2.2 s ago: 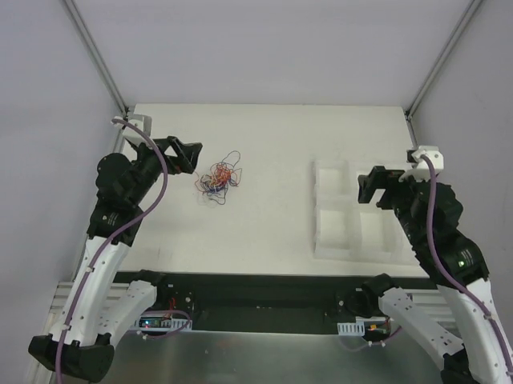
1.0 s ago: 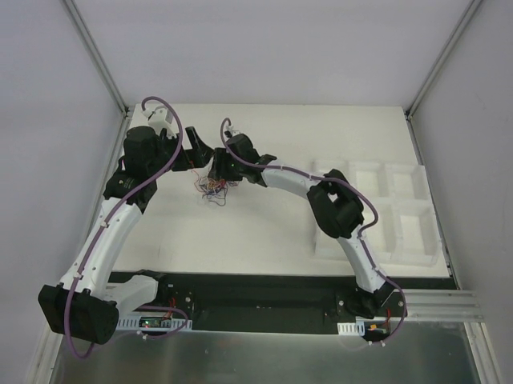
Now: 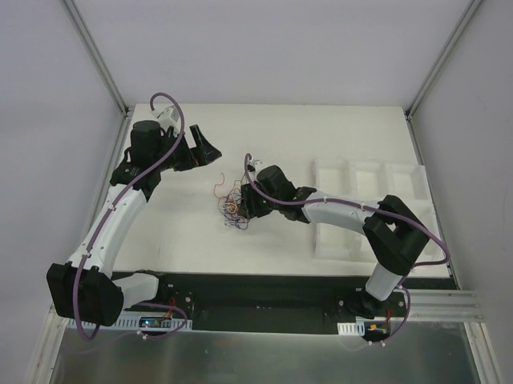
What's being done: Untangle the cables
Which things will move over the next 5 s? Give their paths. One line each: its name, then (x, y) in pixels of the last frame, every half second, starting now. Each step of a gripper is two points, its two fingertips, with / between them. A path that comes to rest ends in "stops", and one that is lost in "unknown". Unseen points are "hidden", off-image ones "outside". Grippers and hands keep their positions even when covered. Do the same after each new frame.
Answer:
tangled multicoloured cable bundle: (234, 205) (234, 205) (236, 206) (239, 208) (246, 204) (250, 200) (248, 209) (248, 207) (244, 197) (233, 198) (233, 198)
white cable: (232, 207) (232, 207) (234, 208) (237, 207) (244, 195) (250, 184) (250, 186) (253, 178) (248, 176) (229, 199) (229, 199)
red cable: (232, 199) (232, 199) (233, 200) (241, 205) (250, 205) (250, 202) (247, 208) (248, 206) (247, 197) (240, 196) (240, 196)
red cable: (235, 205) (235, 205) (237, 206) (243, 209) (249, 205) (250, 202) (247, 209) (247, 207) (246, 198) (239, 198) (239, 198)
robot's left gripper: (199, 158)/(221, 153) (202, 159)/(223, 154) (206, 161)/(224, 155) (232, 185)/(245, 175) (247, 205)/(256, 196) (242, 199)/(252, 189) (229, 160)/(241, 162) (248, 169)/(261, 178) (226, 178)/(234, 177) (218, 173)/(223, 172) (216, 168)/(227, 167)
robot's right gripper: (239, 213)/(247, 210) (235, 208)/(239, 207) (237, 209)/(237, 209) (240, 199)/(240, 199) (239, 158)/(239, 158) (259, 103)/(259, 103) (263, 116)/(263, 116) (261, 117)/(261, 117) (300, 56)/(300, 56) (276, 109)/(283, 107) (234, 194)/(254, 183)

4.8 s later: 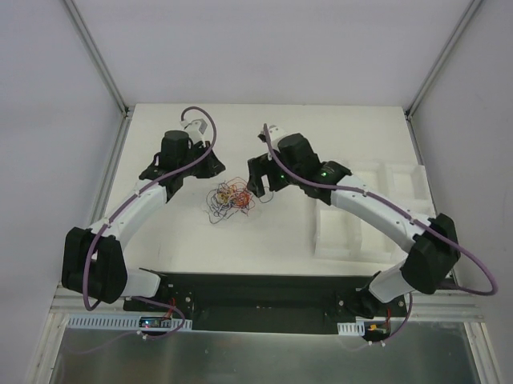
tangled multicoloured cable bundle: (233, 198) (233, 199) (231, 200) hidden (237, 205) (236, 204) (208, 194) (198, 193) (198, 193) (197, 192) (190, 186)
white cable: (229, 199) (229, 199) hidden hidden (228, 201) (227, 186) (220, 153) (238, 173) (258, 150) (283, 150) (332, 172)
red cable: (240, 196) (240, 196) hidden hidden (246, 205) (244, 203) (219, 193) (209, 191) (209, 191) (207, 191) (200, 189)
red cable: (239, 198) (239, 198) hidden hidden (243, 206) (239, 206) (213, 197) (203, 195) (203, 195) (201, 194) (187, 190)
robot's left gripper: (223, 167)/(225, 167) (188, 169)/(202, 162) (179, 194)/(196, 184) (196, 201)/(210, 190) (221, 201)/(233, 188) (229, 193)/(231, 188) (193, 178)/(193, 178) (169, 171)/(181, 155) (185, 176)/(199, 167) (195, 198)/(207, 180) (171, 170)/(178, 154)
robot's right gripper: (248, 186)/(269, 175) (208, 218)/(223, 205) (199, 218)/(209, 209) (214, 220)/(214, 220) (214, 204)/(214, 204) (213, 154)/(213, 154) (244, 101)/(244, 101) (261, 138)/(261, 138) (302, 96)/(302, 96) (324, 87)/(324, 87) (473, 135)/(473, 135)

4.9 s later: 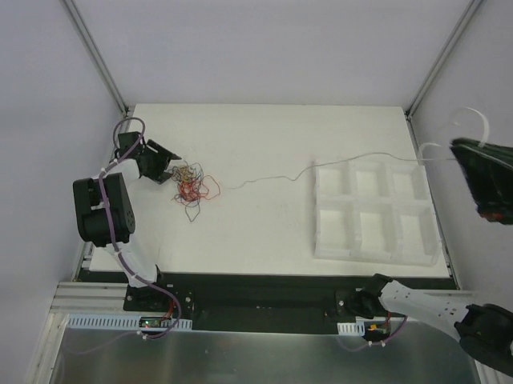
white cable: (337, 162) (322, 196) (327, 189) (275, 155) (267, 174) (261, 191) (257, 199) (257, 199) (259, 194) stops
robot's left gripper: (173, 173)/(180, 158) (166, 157)/(179, 140) (187, 152)/(204, 140) (185, 149)/(203, 138) (188, 150)/(205, 139) stops
robot's right gripper: (446, 133)/(446, 133) (294, 105)/(294, 105) (336, 67)/(336, 67) (273, 93)/(273, 93) (257, 146)/(257, 146) (257, 179)/(257, 179) (253, 186)/(271, 182) (262, 195)/(285, 192) (256, 185)/(277, 178) (246, 180)/(268, 173) (258, 181)/(260, 181)

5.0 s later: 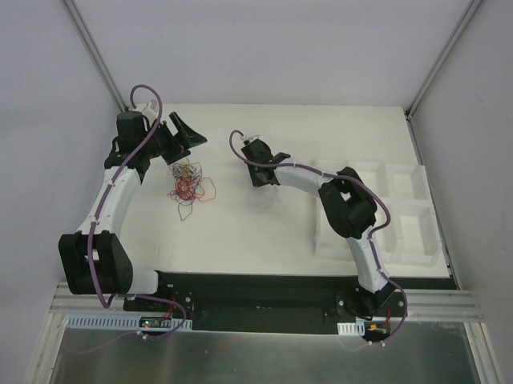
tangled multicoloured cable bundle: (188, 186) (188, 186) (188, 186) (188, 186) (188, 186) (188, 186) (188, 186) (188, 186) (188, 186) (198, 186) (202, 184)
white cable: (262, 194) (293, 177) (331, 164) (331, 178) (331, 179) (331, 179) (331, 179) (331, 179) (331, 179) (331, 179) hidden
red cable: (198, 190) (198, 190) (198, 190) (198, 190) (198, 190) (198, 190) (198, 190) (195, 190) (196, 190) (212, 182) (234, 150)
red cable: (185, 190) (185, 190) (185, 190) (185, 190) (185, 190) (185, 190) (185, 190) (185, 190) (185, 190) (196, 190) (200, 188)
robot's left gripper: (191, 150)/(206, 138) (192, 150)/(206, 138) (193, 151)/(207, 138) (194, 151)/(207, 138) (194, 152)/(208, 139) (188, 157)/(198, 141) (177, 158)/(184, 140) (177, 158)/(185, 141) (180, 167)/(186, 149) (193, 193)/(198, 175) (196, 190)/(200, 178)
robot's right gripper: (260, 182)/(260, 181) (294, 164)/(294, 164) (334, 152)/(334, 152) (333, 178)/(334, 178) (328, 175)/(346, 176) (245, 180)/(262, 180) (208, 189)/(218, 194) (205, 193)/(210, 198) (210, 192)/(210, 192) (229, 175)/(229, 175) (254, 122)/(254, 122)

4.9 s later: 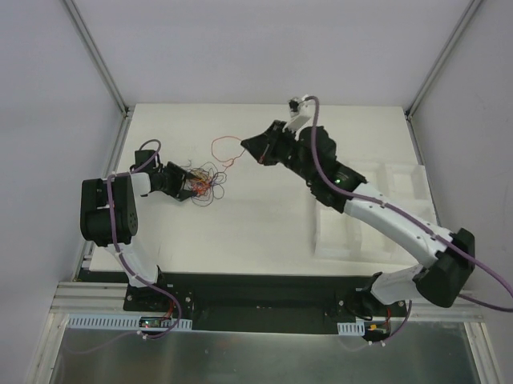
red cable: (224, 158) (275, 118) (307, 149) (333, 174) (348, 190) (340, 212) (339, 213) (342, 208) (330, 225) (327, 229) (345, 198)
robot's left gripper: (196, 191)/(200, 178) (196, 188)/(199, 180) (188, 171)/(196, 155) (193, 161)/(203, 146) (195, 158)/(206, 145) (196, 158)/(207, 145) stops
robot's right gripper: (243, 142)/(243, 142) (294, 79)/(294, 79) (324, 133)/(324, 133) (363, 163)/(363, 163) (377, 164)/(377, 164) (356, 190)/(356, 190) (351, 205)/(351, 205) (367, 178)/(367, 178) (347, 205)/(347, 205) (340, 213)/(340, 213) (362, 170)/(362, 170)

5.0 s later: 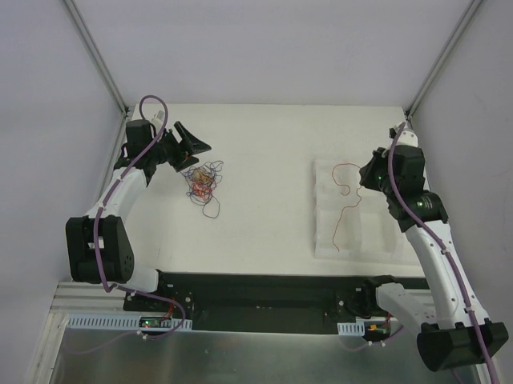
red cable: (346, 196) (339, 210) (332, 223) (336, 229) stops
red cable: (202, 189) (202, 189) (202, 189) (202, 189) (202, 189) (202, 189) (204, 190) (206, 190) (208, 191) (211, 173) (220, 114)
robot's left gripper: (199, 158)/(210, 146) (199, 158)/(210, 146) (199, 158)/(210, 146) (200, 161)/(212, 149) (187, 170)/(199, 158) (189, 182)/(196, 174) (195, 188)/(203, 179) (196, 186)/(207, 170) (208, 183)/(218, 166) (211, 181)/(220, 164) (208, 186)/(216, 170)
robot's right gripper: (362, 170)/(362, 170) (354, 176)/(354, 176) (344, 216)/(344, 216) (349, 218)/(351, 218) (310, 182)/(326, 184) (215, 176)/(225, 175) (210, 181)/(217, 179) (215, 187)/(215, 187) (215, 186)/(215, 186) (212, 168)/(212, 168) (239, 71)/(239, 71)

